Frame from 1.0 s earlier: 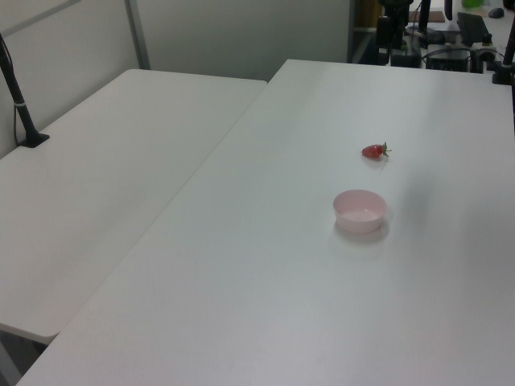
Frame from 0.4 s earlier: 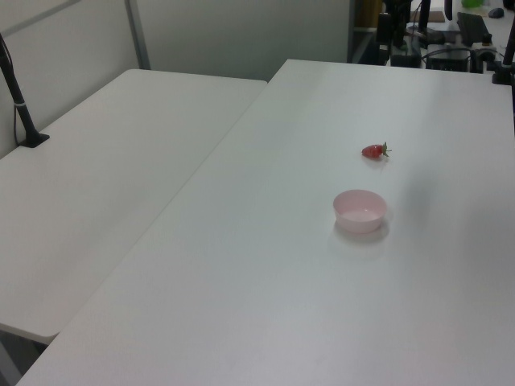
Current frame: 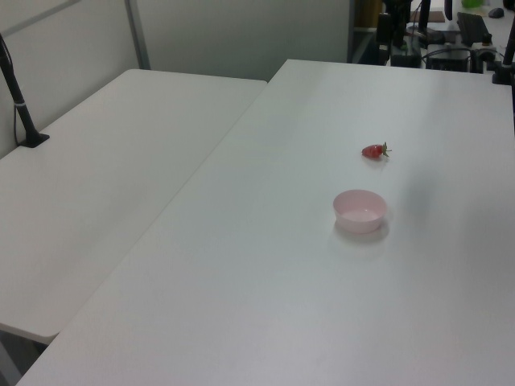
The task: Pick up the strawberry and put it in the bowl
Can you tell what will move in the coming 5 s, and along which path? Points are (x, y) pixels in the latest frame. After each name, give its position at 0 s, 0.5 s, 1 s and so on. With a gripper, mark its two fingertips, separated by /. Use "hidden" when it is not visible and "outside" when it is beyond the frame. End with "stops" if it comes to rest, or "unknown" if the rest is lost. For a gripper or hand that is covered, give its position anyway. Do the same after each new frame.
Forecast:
red strawberry: (375, 151) (375, 151) (375, 151) (375, 151) (375, 151) (375, 151) (375, 151) (374, 149) (367, 120) (365, 160) (364, 197)
gripper: (397, 46)/(385, 60) (398, 46)/(386, 59) (403, 60)/(391, 73) (400, 92)/(389, 107) (389, 125)/(376, 141) (385, 139)/(373, 155) (378, 146)/(369, 158) (376, 148)/(369, 155) (369, 115)/(363, 122) (362, 153)/(357, 162) (365, 186)/(359, 202)

